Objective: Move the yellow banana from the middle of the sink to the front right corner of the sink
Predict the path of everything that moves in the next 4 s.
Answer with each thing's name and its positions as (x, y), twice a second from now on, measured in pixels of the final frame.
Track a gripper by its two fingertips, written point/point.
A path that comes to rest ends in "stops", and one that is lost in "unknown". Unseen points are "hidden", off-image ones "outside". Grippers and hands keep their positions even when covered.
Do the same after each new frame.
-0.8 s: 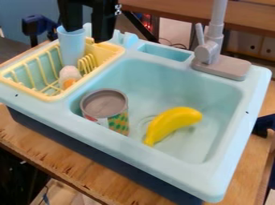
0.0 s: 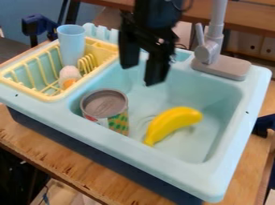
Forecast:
yellow banana: (171, 123) (171, 123) (171, 123) (170, 124) (172, 104) (177, 108) (184, 129) (193, 140) (199, 140)
black robot gripper: (130, 67)/(155, 84) (141, 91)/(163, 110) (147, 106)/(168, 125) (154, 116)/(172, 132) (157, 103)/(178, 111) (160, 109)/(183, 114) (167, 132)/(191, 137) (172, 146)/(201, 151) (171, 131)/(210, 134)

